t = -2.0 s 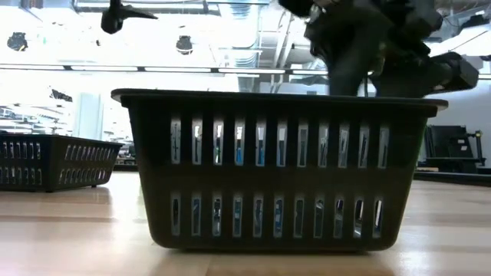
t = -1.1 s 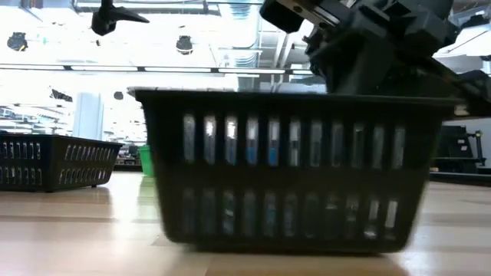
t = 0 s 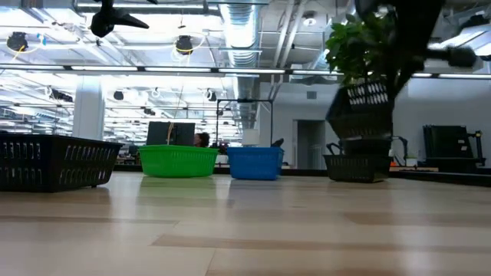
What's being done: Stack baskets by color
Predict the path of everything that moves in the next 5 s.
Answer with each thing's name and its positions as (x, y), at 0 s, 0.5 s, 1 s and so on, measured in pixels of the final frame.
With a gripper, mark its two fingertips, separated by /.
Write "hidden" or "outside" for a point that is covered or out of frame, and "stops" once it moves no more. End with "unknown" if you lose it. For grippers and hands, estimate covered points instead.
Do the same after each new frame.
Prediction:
black plastic basket: (361, 112) (359, 123) (341, 138) (338, 143) (342, 165) stops
black plastic basket: (52, 162) (52, 162) (52, 162) (52, 162) (52, 162) (52, 162) (52, 162) (52, 162) (52, 162) (89, 150) (207, 100)
black plastic basket: (357, 169) (357, 169) (344, 168) (338, 169) (342, 169) stops
robot's left gripper: (149, 28)/(157, 6) (148, 29)/(156, 8) (148, 28)/(156, 7) (148, 28)/(156, 6) (148, 26)/(155, 3) (44, 60)/(48, 36) (41, 88)/(42, 67) (57, 119)/(40, 112) (64, 150)/(44, 151) (67, 157)/(67, 157) (189, 92)/(189, 92)
robot's right gripper: (387, 95)/(387, 95) (383, 109)/(383, 109) (366, 127)/(367, 127) (365, 131)/(370, 132) (357, 124)/(380, 129) (346, 84)/(372, 94) (343, 88)/(369, 99) (345, 86)/(371, 97) (349, 83)/(375, 95) (350, 74)/(377, 90) (290, 43)/(312, 70)

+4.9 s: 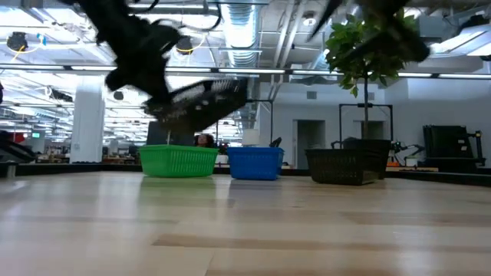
black plastic basket: (199, 105) (239, 81) (247, 80) (268, 83) (309, 94) (343, 112) (344, 131) (345, 150) (344, 157) (343, 163) (343, 163)
robot's left gripper: (171, 107)/(171, 107) (214, 83)/(214, 83) (224, 80)/(224, 80) (235, 74)/(239, 69) (220, 25)/outside (205, 11)/outside (205, 11)/outside (205, 12)/outside (201, 8)/outside (163, 24)/outside (166, 24)/outside
robot's right gripper: (308, 43)/(332, 69) (263, 46)/(282, 71) (267, 63)/(282, 78) (287, 88)/(287, 88) (339, 87)/(339, 87) (376, 112)/(376, 112) (374, 122)/(375, 122) (369, 120)/(378, 125) (361, 102)/(382, 114) outside outside

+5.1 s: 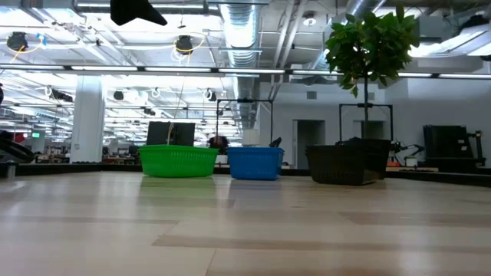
green plastic basket: hidden hidden hidden (221, 85) (187, 103) (183, 118) (180, 135) (179, 153) stops
robot's left gripper: (166, 24)/outside (166, 25)/outside (159, 24)/outside (143, 7)/outside (139, 7)/outside (136, 10)/outside (136, 10)/outside (134, 12)/outside (51, 58)/(50, 22) outside outside
robot's right gripper: outside outside (401, 98)/(402, 99) (240, 82)/(240, 82) (198, 101)/(199, 103) (200, 121)/(202, 122) (200, 127)/(204, 131) (181, 112)/(192, 125) (194, 60)/(221, 79) (251, 48)/(283, 67) (259, 44)/(291, 65)

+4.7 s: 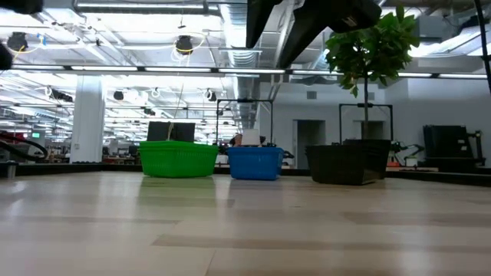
blue plastic basket: hidden hidden (6, 157) (66, 131) (138, 87) (152, 72) (186, 66) (204, 84) (223, 101) (250, 87) (250, 120)
robot's left gripper: outside outside outside (72, 167)/(71, 167) (154, 132)/(154, 132) (168, 121)/(168, 121) (185, 106)/(185, 106) (201, 60)/(191, 36) outside outside outside
robot's right gripper: (255, 46)/(288, 66) (261, 43)/(293, 64) (274, 46)/(300, 64) (292, 31)/(321, 53) (222, 56)/(253, 74) (200, 64)/(233, 85) (240, 87)/(247, 91) (269, 102)/(270, 102) (255, 108)/(255, 108) (262, 93)/(262, 93) (272, 129)/(273, 129)

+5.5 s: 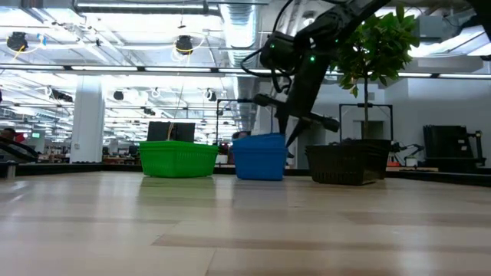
robot's left gripper: outside outside outside (122, 24)/outside (115, 54)/(94, 22) (116, 60)/(89, 27) stops
robot's right gripper: (278, 146)/(284, 148) (281, 94)/(295, 101) outside (376, 0)/(371, 25) outside/(403, 24) (411, 44)/(400, 64) (408, 62)/(400, 80) stops

